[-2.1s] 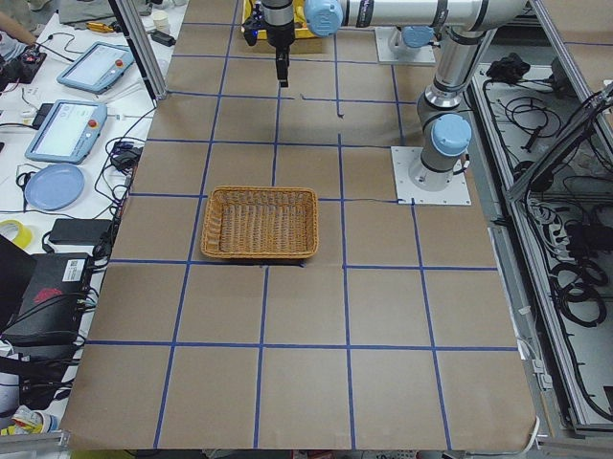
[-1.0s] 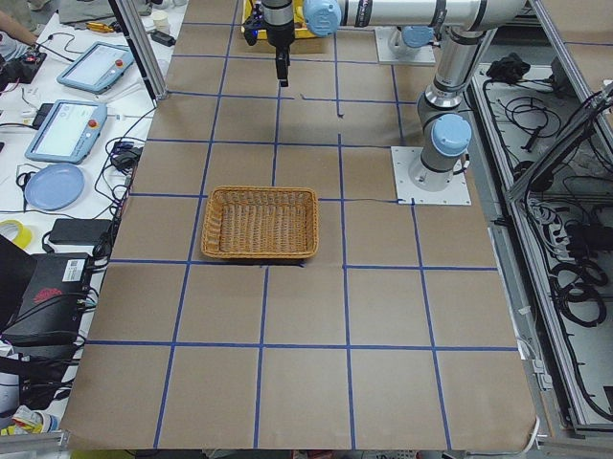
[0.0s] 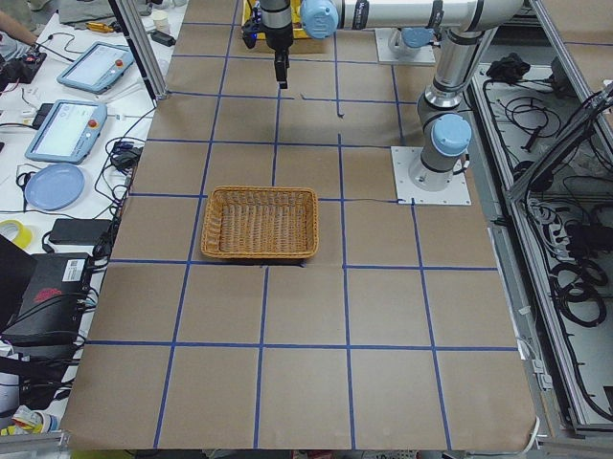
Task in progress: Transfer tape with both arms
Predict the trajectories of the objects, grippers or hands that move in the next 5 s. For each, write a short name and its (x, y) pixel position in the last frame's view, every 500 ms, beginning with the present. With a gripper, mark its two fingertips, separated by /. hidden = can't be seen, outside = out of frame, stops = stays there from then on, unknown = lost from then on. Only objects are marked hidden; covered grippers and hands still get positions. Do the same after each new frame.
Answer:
robot's right gripper: outside outside outside outside outside outside (292, 13)/(288, 1) (290, 18)/(287, 8) (289, 22)/(286, 12) (288, 18)/(287, 15) (286, 11)/(286, 8)

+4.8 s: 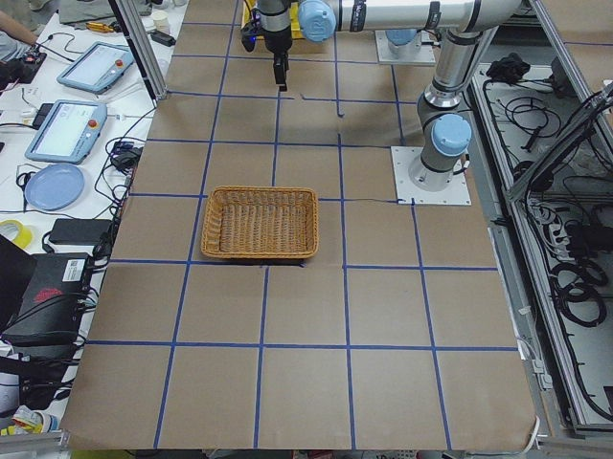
yellow tape roll: hidden hidden hidden hidden (285, 35) (291, 55) (297, 80) (304, 105) stops
robot's left gripper: (284, 91)/(285, 72) (284, 91)/(285, 72) (284, 91)/(285, 72) (284, 91)/(285, 72) (284, 92)/(285, 72) (284, 92)/(285, 72) (284, 93)/(285, 73) (283, 93)/(284, 74) (282, 93)/(284, 73) (283, 89)/(284, 69) (291, 81)/(292, 62)
robot's right gripper: (287, 15)/(287, 12) (285, 7)/(285, 5) outside (275, 10)/(275, 7) (282, 37)/(283, 33) (286, 71)/(287, 67) (293, 96)/(294, 93) (301, 113)/(303, 110) (298, 109)/(302, 100) (275, 61)/(284, 50) (273, 20)/(279, 8)

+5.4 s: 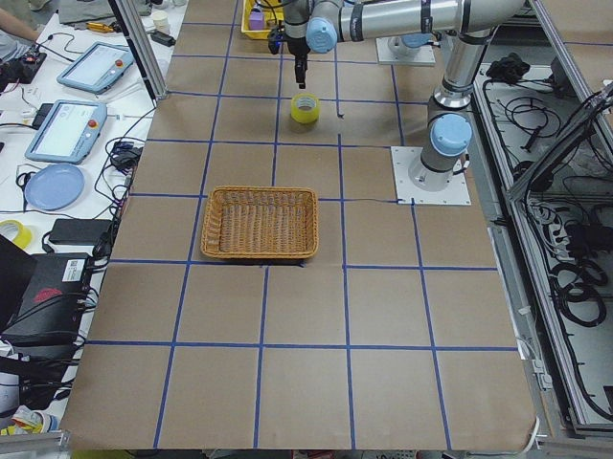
yellow tape roll: (305, 108) (305, 108) (304, 108) (304, 109) (301, 113) (293, 123) (288, 141) (285, 165) (281, 189) (278, 213) (276, 216)
robot's left gripper: (303, 89)/(305, 72) (309, 106)/(311, 89) (303, 115)/(305, 98) (301, 124)/(303, 109) (302, 123)/(303, 119) (293, 133)/(294, 129) (280, 150)/(282, 146) (281, 190)/(283, 185) (278, 220)/(280, 215) (271, 231)/(273, 226) (265, 239)/(269, 230)

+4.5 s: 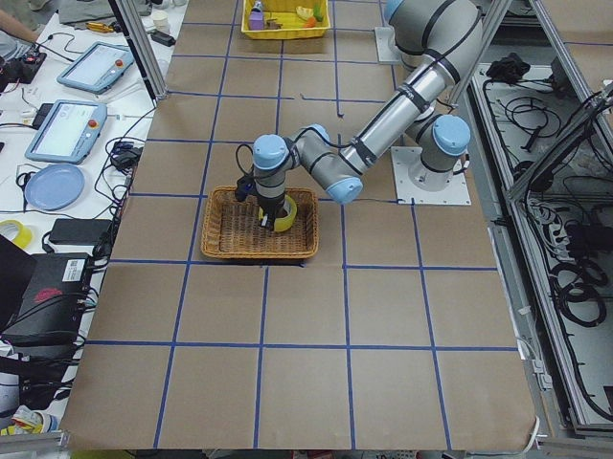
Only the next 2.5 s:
robot's left gripper: (271, 231)/(273, 226) (265, 239)/(269, 230) (248, 234)/(260, 214) (249, 192)/(258, 172) (265, 140)/(268, 120) (282, 101)/(283, 82)

